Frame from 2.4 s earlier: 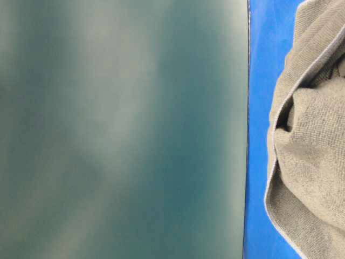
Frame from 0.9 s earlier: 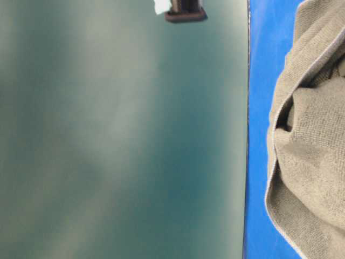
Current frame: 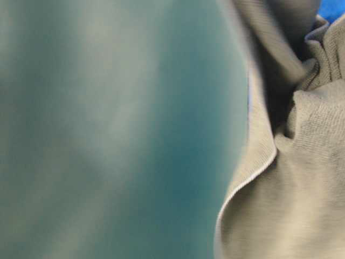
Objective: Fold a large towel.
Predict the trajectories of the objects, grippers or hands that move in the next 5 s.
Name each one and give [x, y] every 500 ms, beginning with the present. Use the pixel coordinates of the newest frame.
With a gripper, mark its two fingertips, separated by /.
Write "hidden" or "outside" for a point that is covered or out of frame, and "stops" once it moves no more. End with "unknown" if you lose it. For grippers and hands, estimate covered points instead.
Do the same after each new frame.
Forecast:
large grey-beige towel: [291, 138] [221, 127] [161, 121] [141, 135] [172, 130] [180, 129] [215, 129] [263, 127] [298, 129] [313, 129] [313, 129]

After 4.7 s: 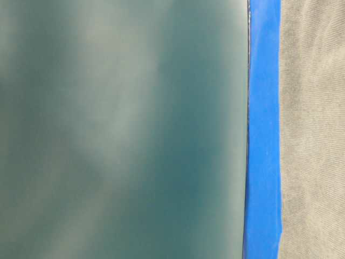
large grey-beige towel: [313, 129] [313, 129] [313, 129] [314, 128] [306, 128] [275, 129] [233, 135] [194, 147] [186, 91] [184, 19] [196, 26]
left gripper: outside outside [262, 249]/[263, 254] [295, 250]/[296, 256] [293, 250]/[294, 255] outside outside outside [73, 148]/[71, 151] [106, 37]/[104, 39] outside

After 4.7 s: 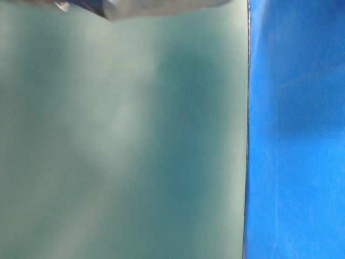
large grey-beige towel: [167, 6] [221, 44] [275, 82] [303, 103] [305, 105] [305, 105] [305, 105] [305, 105] [303, 105] [286, 111] [271, 115]
left gripper: [112, 18]/[109, 19] outside outside outside [291, 253]/[288, 257] [156, 216]/[160, 220] [174, 179]/[178, 183] [243, 155]/[246, 160] [267, 154]/[268, 158] [218, 155]/[220, 159] [190, 163]/[192, 167]
right gripper: outside outside [202, 138]/[204, 134] [200, 134]/[203, 130] [179, 112]/[181, 109] [149, 44]/[153, 40] [196, 46]/[199, 43] [250, 61]/[252, 56] [265, 69]/[267, 65] [226, 67]/[228, 64] [194, 54]/[197, 49]

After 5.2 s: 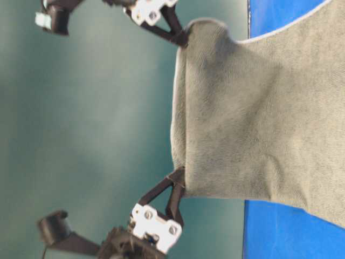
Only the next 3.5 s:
large grey-beige towel: [265, 116] [299, 108] [315, 112] [322, 113] stops
left gripper: [183, 168]/[185, 172] [269, 193]/[274, 202] [317, 213]/[320, 221] [341, 233]/[341, 240] outside outside outside outside

